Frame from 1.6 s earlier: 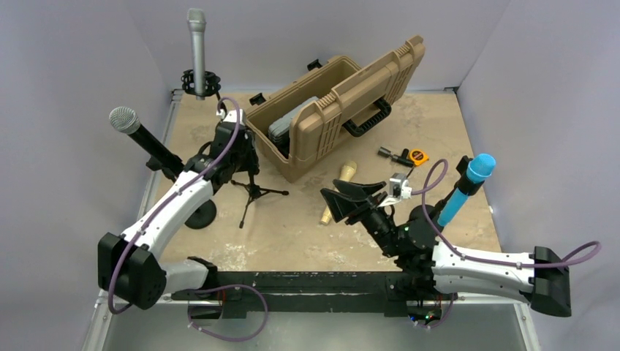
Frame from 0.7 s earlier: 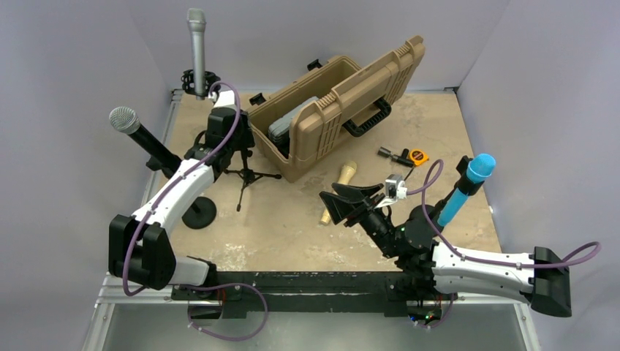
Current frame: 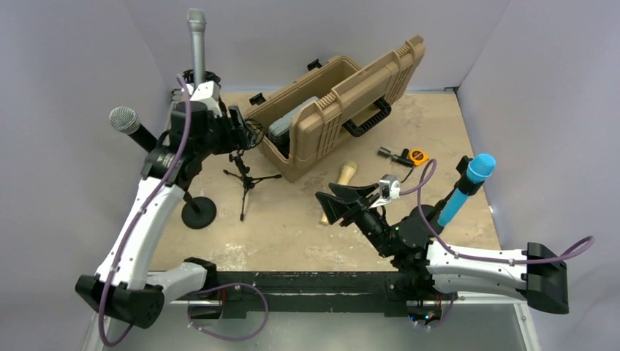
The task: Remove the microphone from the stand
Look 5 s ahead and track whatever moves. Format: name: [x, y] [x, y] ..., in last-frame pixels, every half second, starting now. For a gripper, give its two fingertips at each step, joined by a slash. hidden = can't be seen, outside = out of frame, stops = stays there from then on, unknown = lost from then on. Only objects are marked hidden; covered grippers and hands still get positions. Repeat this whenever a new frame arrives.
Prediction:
black microphone with mesh head: [150, 143] [150, 143] [150, 143] [150, 143] [150, 143] [152, 147] [198, 134] [250, 138] [258, 140] [257, 141] [253, 139]
black round-base stand with clip: [188, 198] [188, 198] [187, 198] [186, 199] [185, 201] [190, 209] [247, 204] [265, 193] stops
robot's left gripper: [227, 138]/[251, 134] [169, 125]/[204, 135] [99, 158]/[141, 141] [133, 155]/[172, 138] [147, 154]/[160, 147] [154, 157]/[168, 153] [211, 143]/[222, 145] [259, 146]/[271, 150] [256, 142]/[283, 148] [220, 148]/[255, 161] [163, 158]/[200, 169]
robot's right gripper: [317, 192]/[328, 184] [308, 190]/[320, 181] [306, 189]/[319, 179] [306, 188]/[319, 178] [309, 188]/[321, 178] [306, 187]/[318, 177] [304, 186]/[316, 176] [306, 182]/[319, 173] [296, 180]/[311, 170] [261, 174]/[285, 162] [243, 157]/[266, 154]

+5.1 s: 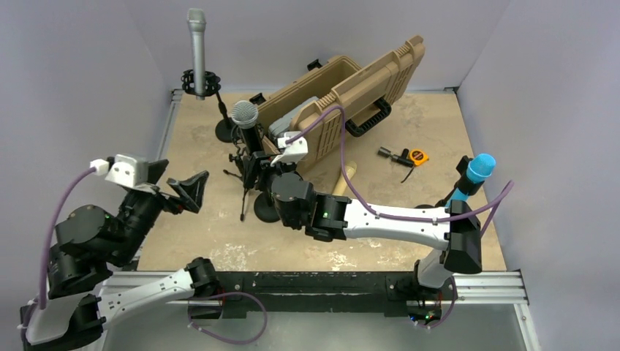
black microphone with mesh head: [252, 139] [270, 144] [269, 162] [275, 158] [296, 150] [308, 148] [305, 150] [313, 161] [313, 168] [319, 164] [342, 147]
black round-base stand with clip: [266, 192] [280, 192] [291, 194] [294, 196] [299, 200] [302, 202] [302, 202] [295, 204] [321, 195] stops
robot's left gripper: [170, 159]/[208, 170] [210, 166]/[244, 184] [260, 179]/[278, 206] [238, 175]/[261, 201] [259, 161]/[281, 183] [263, 159]/[283, 183] [255, 160]/[280, 179] [271, 162]/[289, 183] [274, 166]/[288, 194] [275, 156]/[289, 183] [289, 162]/[299, 175]
robot's right gripper: [246, 156]/[267, 154] [267, 165]/[277, 158] [273, 177]/[277, 164] [277, 177]/[282, 165] [286, 169]/[297, 151] [291, 154]/[319, 138] [285, 154]/[306, 149] [289, 166]/[298, 157] [285, 169]/[289, 156] [286, 167]/[290, 154] [312, 153]/[319, 143]

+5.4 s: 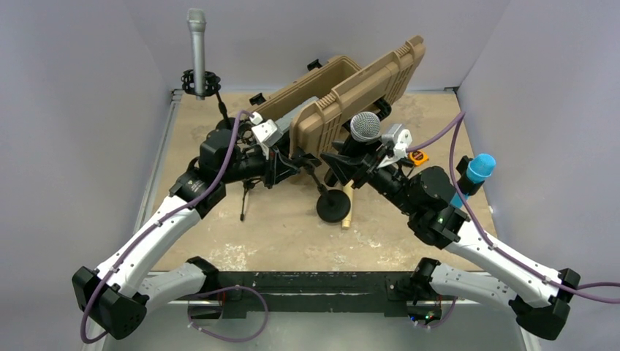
black microphone with mesh head: [353, 145] [349, 145] [344, 182] [330, 190] [321, 199] [317, 203] stops
black round-base stand with clip: [324, 193] [317, 193] [304, 202] [298, 203] stops
robot's left gripper: [297, 167]/[299, 169] [295, 170]/[297, 172] [293, 174]/[295, 176] [288, 178]/[289, 180] [284, 176]/[289, 184] [263, 168]/[281, 190] [271, 158]/[289, 161] [278, 170]/[294, 169] [278, 181]/[294, 181] [275, 167]/[294, 168] [278, 168]/[296, 168]
robot's right gripper: [323, 151]/[331, 143] [325, 150]/[334, 145] [330, 183]/[339, 184] [320, 194]/[329, 195] [312, 189]/[326, 189] [310, 185]/[327, 184] stops

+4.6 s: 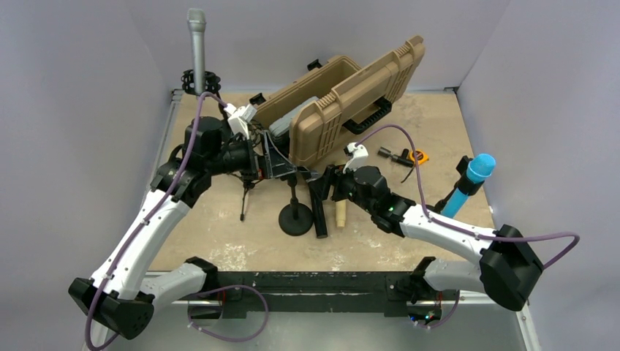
black round-base stand with clip: [296, 204] [296, 204] [296, 204] [296, 204] [296, 204] [295, 210] [295, 210] [295, 210] [293, 210] [277, 209] [271, 216]
robot's left gripper: [276, 167]/[295, 168] [278, 170]/[296, 170] [278, 165]/[295, 165] [279, 165]/[295, 164] [279, 170]/[291, 170] [273, 195]/[286, 194] [264, 184]/[282, 188] [257, 177]/[275, 186] [237, 174]/[258, 186] [216, 176]/[242, 187] [203, 182]/[232, 188]
robot's right gripper: [312, 183]/[328, 179] [312, 183]/[328, 179] [312, 183]/[328, 180] [312, 183]/[328, 180] [312, 183]/[328, 180] [312, 183]/[328, 179] [310, 186]/[326, 181] [285, 224]/[298, 213] [286, 211]/[300, 204] [275, 194]/[277, 193] [265, 187]/[269, 185]

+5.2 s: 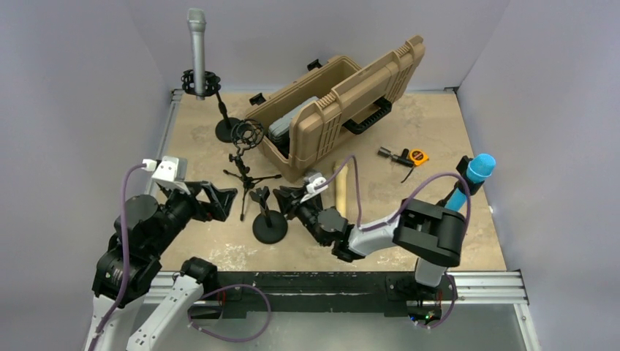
black round-base stand with clip: [268, 218] [268, 218] [268, 218] [267, 216] [265, 204] [260, 195] [263, 190] stops
robot's left gripper: [205, 182]/[236, 189] [243, 201]/[265, 203] [247, 208]/[272, 206] [255, 199]/[263, 199] [249, 187]/[253, 187] [254, 174]/[258, 175] [233, 158]/[265, 167] [190, 110]/[225, 104] [178, 60]/[211, 52] [184, 51]/[207, 47] [192, 44]/[203, 42]
robot's right gripper: [274, 189]/[279, 186] [295, 195]/[302, 192] [302, 196]/[308, 193] [302, 196]/[308, 193] [302, 197]/[307, 194] [303, 197]/[308, 194] [303, 196]/[308, 194] [309, 198]/[314, 196] stops

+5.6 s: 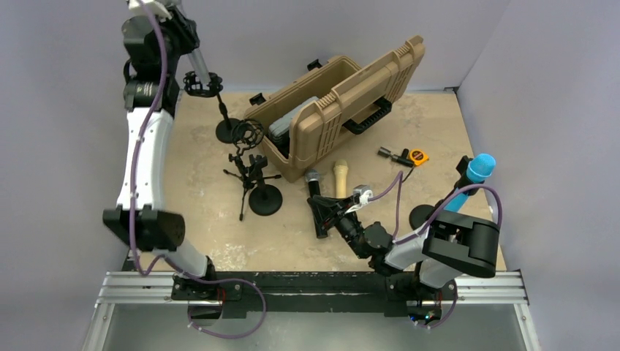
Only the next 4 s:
black microphone with mesh head: [317, 204] [317, 204] [317, 204] [317, 204] [325, 202] [331, 201] stops
silver microphone: [188, 35] [236, 98] [266, 175] [289, 229] [304, 230] [318, 231] stops
robot's left gripper: [180, 25]/[192, 21] [238, 94]/[247, 93] [288, 210]/[295, 211] [287, 226]/[296, 224] [286, 222]/[304, 218] [276, 200]/[296, 208] [218, 127]/[253, 134] [191, 102]/[204, 80] [181, 71]/[196, 57]
robot's right gripper: [308, 198]/[313, 196] [328, 194]/[332, 193] [335, 191]/[339, 190] [339, 190]/[343, 189] [338, 191]/[342, 190] [335, 193]/[340, 192] [334, 192]/[339, 191] [333, 192]/[337, 192] [329, 192]/[334, 192]

